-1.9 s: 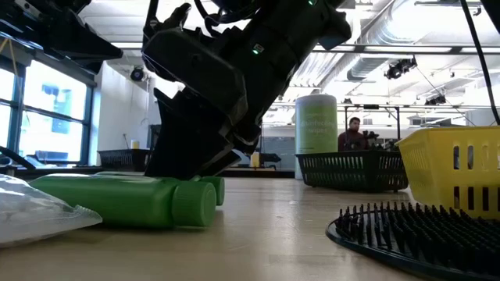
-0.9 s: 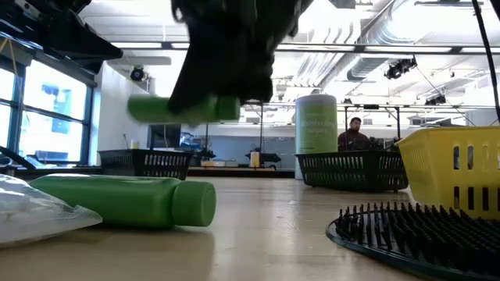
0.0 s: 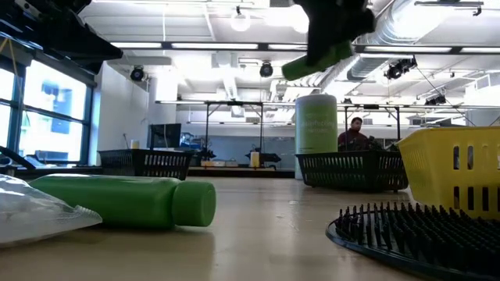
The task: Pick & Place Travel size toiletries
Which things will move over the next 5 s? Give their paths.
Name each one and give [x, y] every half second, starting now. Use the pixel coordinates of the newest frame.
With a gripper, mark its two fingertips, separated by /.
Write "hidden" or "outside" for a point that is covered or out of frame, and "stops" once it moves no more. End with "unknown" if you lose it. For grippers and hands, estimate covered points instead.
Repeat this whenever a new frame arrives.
green travel bottle: [316, 62] [322, 69] [345, 130] [344, 137] [344, 165] [345, 170] stops
robot's right gripper: [312, 69]/[321, 72] [318, 77]/[328, 78] [337, 137]/[349, 133] [336, 143]/[348, 139] [333, 143]/[351, 138] [333, 132]/[346, 131] [313, 70]/[318, 74] [253, 3]/[256, 13] outside [217, 19]/[218, 36] [204, 25]/[206, 43]

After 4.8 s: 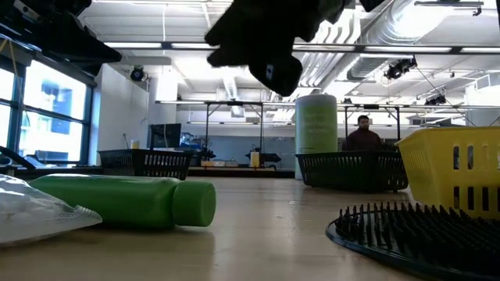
robot's left gripper: [120, 57]/[120, 57] [120, 57]/[120, 57] [117, 64]/[117, 64] [141, 68]/[141, 68] [149, 81]/[149, 81] [154, 77]/[154, 77] [157, 68]/[157, 68] [159, 50]/[159, 50] [186, 74]/[186, 74] [136, 93]/[136, 93] [141, 95]/[126, 85]
robot's right gripper: [208, 37]/[210, 53] outside/[196, 11] [285, 15]/[285, 15] [331, 30]/[331, 30] [346, 30]/[346, 30] [346, 22]/[346, 22] [351, 23]/[351, 23] [361, 15]/[361, 15] stops

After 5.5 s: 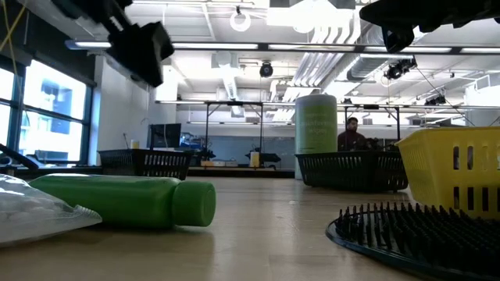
green travel bottle: [122, 201] [122, 201] [122, 201] [122, 201] [122, 201] [136, 197] [138, 197] [145, 189] [172, 148] [199, 107] [227, 85]
robot's left gripper: [158, 83]/[107, 24] [166, 146]/[114, 109] [160, 206]/[92, 191] [172, 212]/[104, 214] [179, 210]/[118, 217] [167, 214]/[124, 217] [160, 216]/[124, 217] [160, 216]/[124, 217] [174, 163]/[149, 160] [213, 117]/[203, 112] [240, 91]/[237, 75]
robot's right gripper: [361, 12]/[360, 12] [361, 11]/[361, 12] [361, 11]/[360, 11] [360, 9]/[360, 9] [360, 9]/[360, 9] [360, 9]/[360, 9] [360, 9]/[360, 9] [360, 9]/[360, 9] [360, 9]/[360, 9] [361, 12]/[361, 12] [353, 24]/[353, 24]

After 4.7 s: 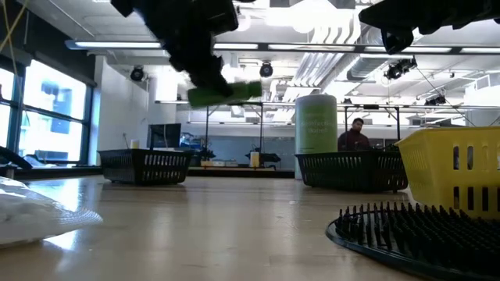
green travel bottle: [223, 94] [229, 77] [224, 71] stops
robot's left gripper: [233, 102]/[228, 96] [240, 87]/[235, 68] [236, 81]/[230, 59] [232, 84]/[227, 62] stops
robot's right gripper: [360, 14]/[360, 14] [339, 15]/[339, 15] [296, 44]/[295, 49] [265, 59]/[263, 67] [257, 63]/[256, 70] [254, 59]/[253, 69] stops

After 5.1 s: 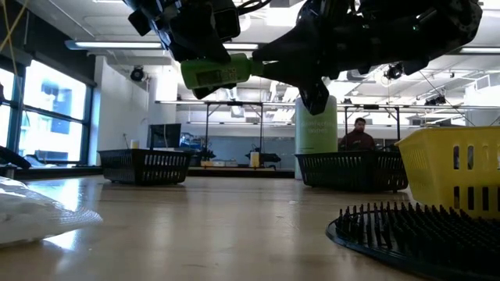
green travel bottle: [220, 71] [220, 71] [220, 71] [221, 71] [220, 72] [216, 73] [215, 72] [213, 71] [214, 71] [215, 72] [232, 78]
robot's left gripper: [232, 85]/[227, 62] [232, 85]/[227, 63] [232, 85]/[227, 63] [232, 84]/[227, 62] [232, 85]/[227, 63] [227, 88]/[222, 66] [228, 86]/[222, 64] [227, 85]/[222, 62] [228, 86]/[222, 63] [230, 86]/[224, 61] [239, 61]/[235, 31]
robot's right gripper: [253, 56]/[254, 68] [254, 57]/[254, 66] [255, 59]/[253, 65] [256, 54]/[253, 66] [255, 50]/[252, 67] [227, 66]/[230, 68] [227, 72]/[229, 65] [227, 69]/[228, 66] [227, 69]/[228, 66] [227, 68]/[228, 65] [231, 69]/[234, 66]

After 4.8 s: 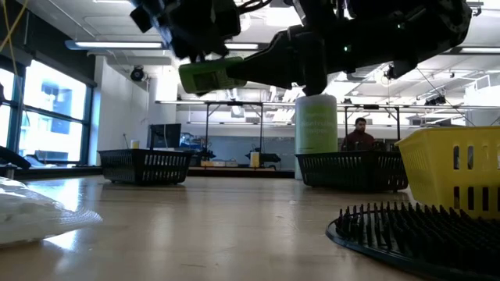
green travel bottle: [217, 74] [255, 84] [285, 105] [316, 126] [347, 148] stops
robot's left gripper: [232, 87]/[226, 57] [250, 22]/outside [238, 42]/[233, 21] [241, 46]/[237, 26] [241, 46]/[236, 27] [246, 47]/[241, 29] [282, 21]/[279, 1] [254, 1]/outside [247, 8]/[244, 4] [252, 10]/[250, 5] [251, 11]/[249, 8]
robot's right gripper: [228, 70]/[229, 67] [260, 79]/[263, 75] [342, 102]/[343, 98] [353, 132]/[354, 127] [352, 129]/[353, 123] [329, 39]/[329, 48] [320, 11]/[319, 19] outside/[324, 2] outside [282, 1]/[282, 5] outside/[281, 0]

